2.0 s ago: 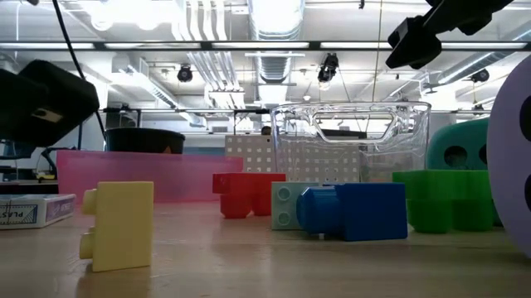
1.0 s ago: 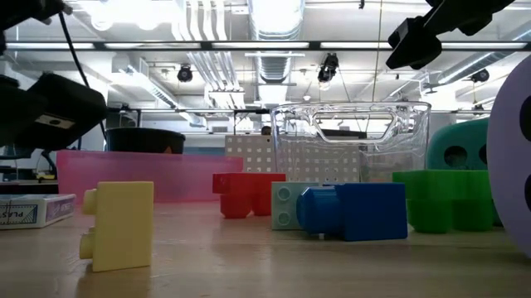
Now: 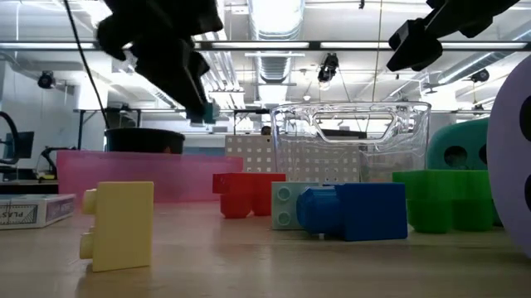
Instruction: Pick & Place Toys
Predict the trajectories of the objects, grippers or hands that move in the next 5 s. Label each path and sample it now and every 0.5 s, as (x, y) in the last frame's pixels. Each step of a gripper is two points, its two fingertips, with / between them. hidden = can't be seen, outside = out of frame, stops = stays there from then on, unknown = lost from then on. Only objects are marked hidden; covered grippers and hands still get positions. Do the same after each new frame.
yellow toy block: (119, 226) (119, 226) (119, 226) (119, 226) (119, 226) (119, 226) (119, 226) (125, 225) (149, 207) (169, 130) (192, 105)
robot's left gripper: (209, 117)/(203, 115) (179, 163)/(182, 163) (184, 166)/(189, 167) (198, 154)/(206, 152) (227, 76)/(210, 48) (218, 19)/outside (207, 155)/(96, 141) (179, 218)/(73, 231) (162, 220)/(117, 226) (178, 133)/(155, 132) (196, 98)/(197, 99)
robot's right gripper: (430, 37)/(393, 69) (429, 37)/(393, 69) (429, 37)/(393, 69) (429, 37)/(393, 68) (429, 37)/(393, 68) (428, 35)/(392, 67) (428, 35)/(392, 67) (429, 37)/(392, 69) (433, 49)/(396, 78) (428, 55)/(392, 83) (400, 60)/(377, 82)

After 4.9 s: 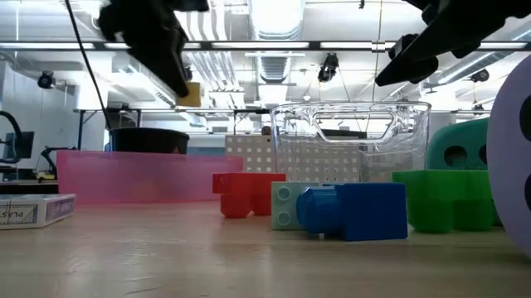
yellow toy block: (188, 94) (206, 149) hidden hidden hidden hidden hidden hidden hidden hidden hidden
pale mint toy block: (295, 205) (295, 205) (295, 205) (295, 205) (295, 205) (295, 205) (295, 205) (295, 205) (298, 200) (304, 202) (311, 203)
robot's left gripper: (190, 96)/(188, 97) (202, 149)/(207, 149) (202, 173)/(206, 173) (199, 176)/(202, 176) (202, 174)/(208, 174) (258, 96)/(258, 85) (280, 87)/(282, 69) (308, 164)/(315, 162) (282, 195)/(283, 202) (294, 187)/(295, 188) (331, 149)/(324, 153)

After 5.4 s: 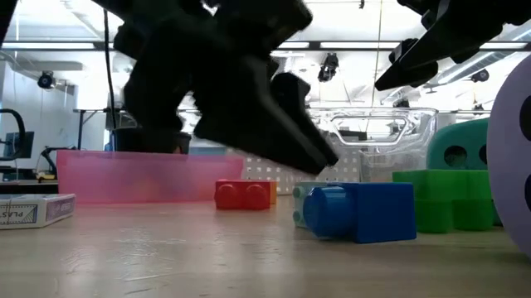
pale mint toy block: (316, 204) (318, 204) (319, 203) (322, 164) (274, 110) (203, 105) hidden hidden hidden hidden hidden
blue toy block: (361, 212) (366, 212) (371, 213) stops
robot's left gripper: (334, 165)/(316, 176) (334, 190)/(312, 207) (328, 201)/(319, 207) (331, 182)/(324, 185) (280, 117)/(274, 115) (205, 82)/(205, 82) (172, 154)/(177, 154) (174, 158)/(183, 158) (185, 148)/(196, 144) stops
robot's right gripper: (403, 67)/(379, 88) (403, 67)/(379, 88) (403, 68)/(379, 89) (403, 68)/(379, 89) (404, 68)/(379, 89) (403, 68)/(379, 89) (403, 68)/(379, 89) (399, 68)/(377, 88) (402, 3)/(364, 46) (439, 61)/(381, 94) (475, 179)/(406, 178)

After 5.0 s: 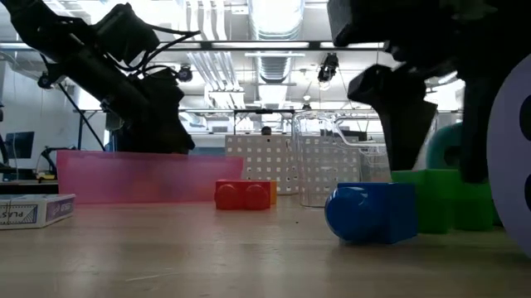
green toy block: (445, 199) (445, 199) (452, 200) (456, 179) (457, 159) (443, 169) (429, 178) (416, 185) (412, 185) stops
purple foam die: (516, 156) (519, 154) (509, 144) (516, 147) (526, 152) stops
robot's right gripper: (475, 179)/(406, 178) (490, 206)/(414, 199) (471, 210)/(426, 207) (467, 210)/(430, 207) (457, 128)/(423, 139) (424, 51)/(414, 57) (425, 109)/(428, 107) (430, 148)/(433, 145) (440, 169)/(440, 166) (434, 165)/(434, 160) (419, 126)/(422, 127)

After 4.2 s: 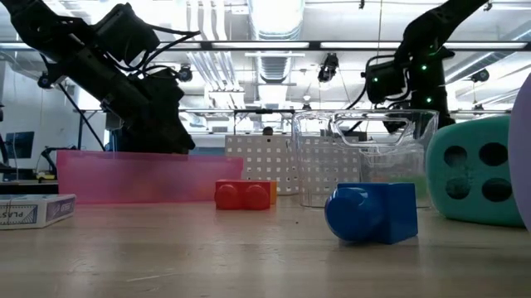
robot's right gripper: (438, 171)/(437, 167) (431, 155)/(431, 150) (412, 96)/(412, 104) outside outside/(347, 2) (419, 65)/(342, 86) (442, 172)/(347, 180) (425, 180)/(346, 180) (414, 215)/(348, 204) (418, 218)/(351, 207) (404, 215)/(361, 210)

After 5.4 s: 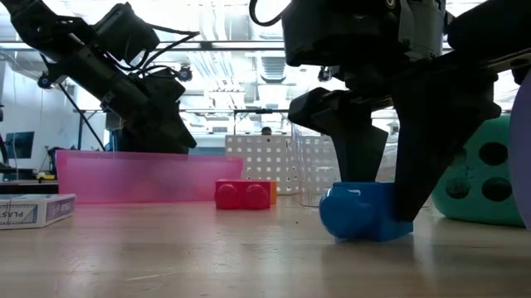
blue toy block: (367, 211) (358, 50) (408, 60) (440, 132) hidden hidden hidden hidden hidden hidden hidden
robot's right gripper: (403, 212)/(361, 207) (389, 56)/(360, 68) (421, 65)/(415, 68) (446, 121)/(450, 118) (477, 151)/(481, 148) (479, 169)/(480, 167) (470, 165)/(472, 161) (429, 118)/(435, 123) (433, 72)/(430, 93) outside/(519, 107) outside

